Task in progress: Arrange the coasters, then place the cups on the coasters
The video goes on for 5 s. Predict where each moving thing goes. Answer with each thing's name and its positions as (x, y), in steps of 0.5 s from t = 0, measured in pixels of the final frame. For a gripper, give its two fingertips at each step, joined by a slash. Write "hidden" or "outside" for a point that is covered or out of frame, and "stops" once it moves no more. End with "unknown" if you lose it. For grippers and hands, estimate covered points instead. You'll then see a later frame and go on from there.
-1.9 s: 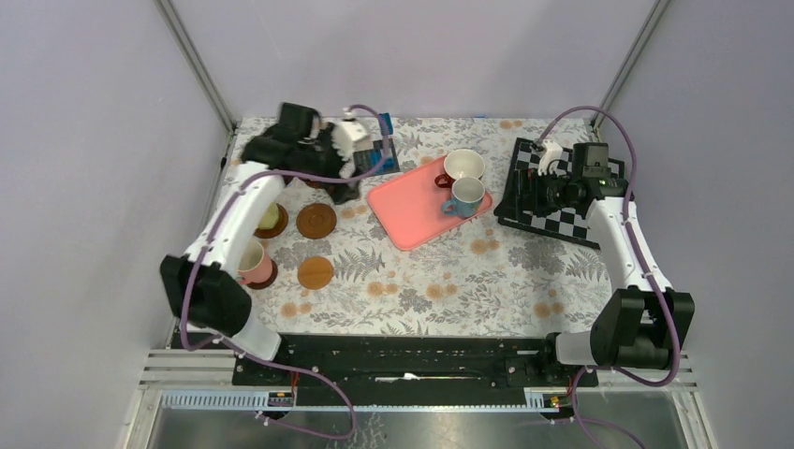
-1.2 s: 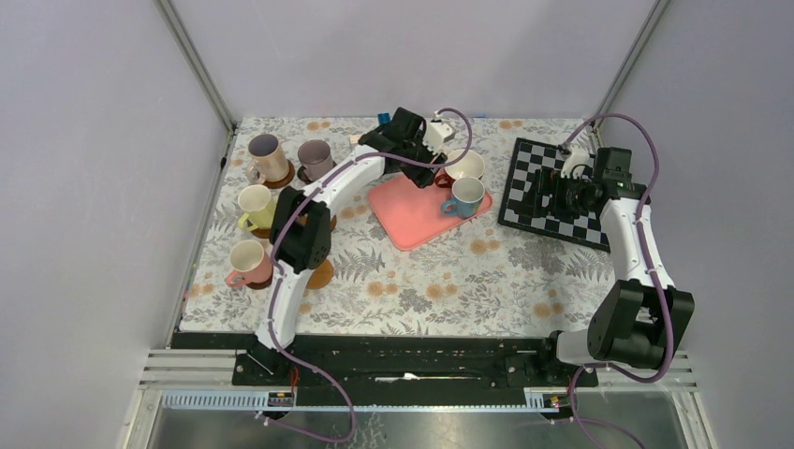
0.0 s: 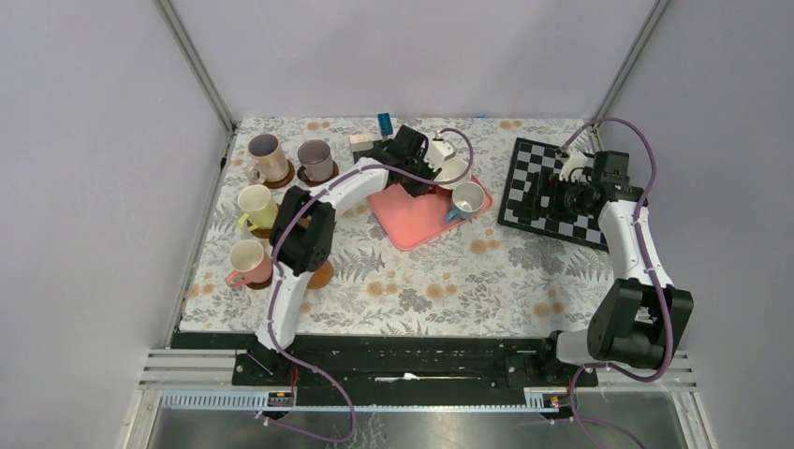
dark red mug with white interior: (449, 174) (428, 185) (425, 184) (418, 183) (407, 183) (409, 182) (398, 181) (365, 178) (337, 189) (319, 198) (313, 203)
blue flower mug: (466, 201) (455, 208) (434, 219) (415, 222) stops
robot's left gripper: (424, 189)/(427, 192) (400, 198)/(403, 202) (397, 198)/(400, 202) (391, 201)/(394, 204) (380, 199)/(389, 207) (387, 198)/(391, 202) (384, 203)/(388, 206) (357, 193)/(361, 195) (326, 209)/(331, 211) (305, 219)/(311, 221) (303, 222)/(308, 223)
robot's right gripper: (514, 213)/(540, 214) (511, 214)/(535, 214) (506, 216)/(528, 215) (500, 216)/(522, 214) stops

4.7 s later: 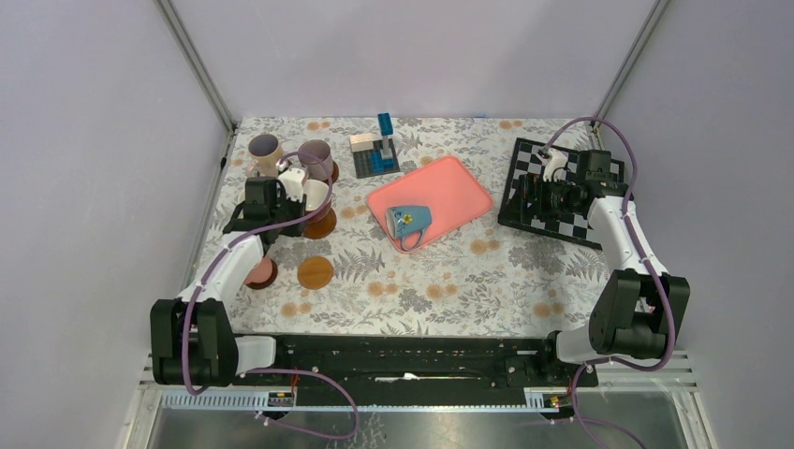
blue flower mug: (409, 223) (409, 223) (409, 223) (409, 223) (409, 223) (409, 223) (409, 223) (409, 223) (407, 217) (403, 210) (403, 207)
robot's left gripper: (301, 221)/(306, 222) (303, 226)/(308, 228) (304, 225)/(309, 227) (297, 226)/(308, 230) (287, 221)/(313, 231) (291, 184)/(321, 195) (371, 210)/(392, 214) (389, 223)/(405, 223) (408, 213)/(415, 214) (408, 203)/(409, 203) (419, 217)/(420, 219)

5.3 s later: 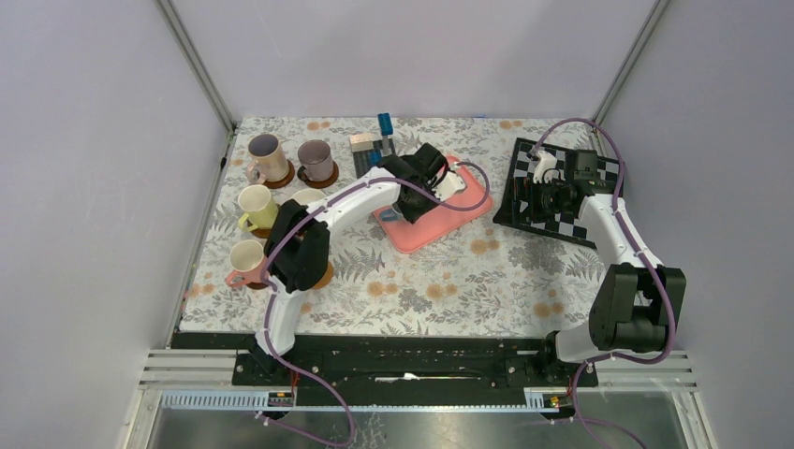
blue flower mug: (404, 208) (407, 208) (409, 207) (410, 207) (412, 206) (413, 206) (410, 206) (389, 210) (349, 224) (321, 245) (312, 256)
robot's left gripper: (414, 218)/(415, 220) (413, 202)/(422, 219) (375, 162)/(388, 186) (387, 195)/(394, 214) (393, 201)/(399, 214) (399, 210)/(401, 216) (396, 218)/(398, 221) (379, 214)/(381, 217) (336, 240)/(339, 244) (304, 256)/(307, 259) (298, 267)/(301, 270)

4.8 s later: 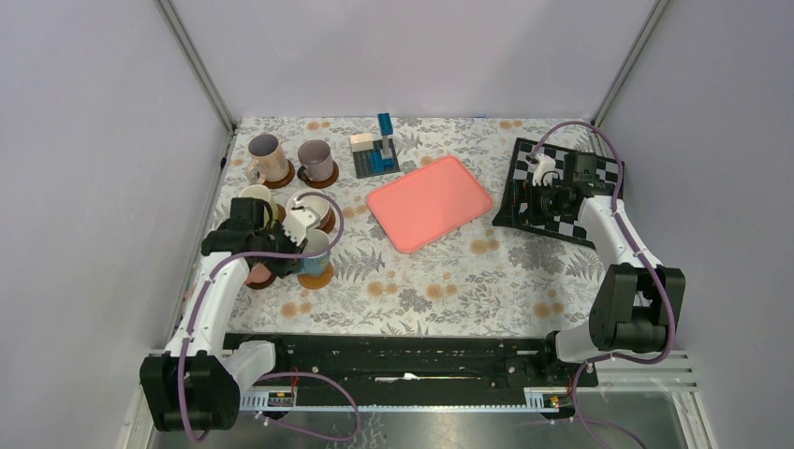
robot's left gripper: (297, 264)/(300, 267) (299, 269)/(302, 272) (299, 270)/(302, 273) (296, 269)/(301, 274) (291, 267)/(303, 279) (287, 264)/(302, 280) (282, 242)/(302, 264) (304, 221)/(324, 244) (317, 218)/(339, 240) (316, 207)/(340, 222) (305, 199)/(331, 209)
robot's right gripper: (493, 222)/(516, 220) (492, 222)/(516, 220) (492, 222)/(516, 220) (492, 222)/(516, 220) (492, 222)/(516, 220) (492, 222)/(516, 220) (492, 222)/(516, 220) (477, 201)/(501, 196) (427, 208)/(449, 198) (380, 231)/(394, 217) (383, 241)/(388, 234)

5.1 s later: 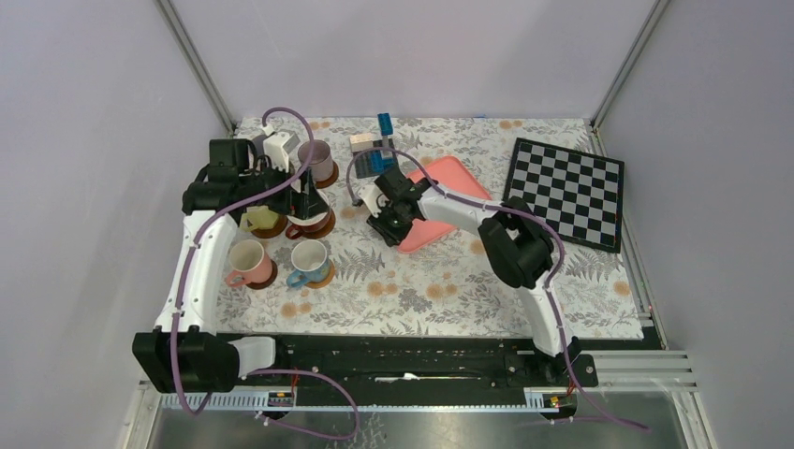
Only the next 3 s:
pink tray: (429, 203) (393, 218) (395, 227) (395, 231) (394, 229) (390, 221) (390, 221)
toy brick model on grey baseplate: (376, 150) (355, 138) stops
robot's right gripper: (389, 246)/(392, 240) (409, 270)/(409, 270) (414, 279)/(414, 279) (418, 283)/(418, 283) (418, 281)/(418, 281) (416, 268)/(416, 268) (410, 274)/(412, 245)

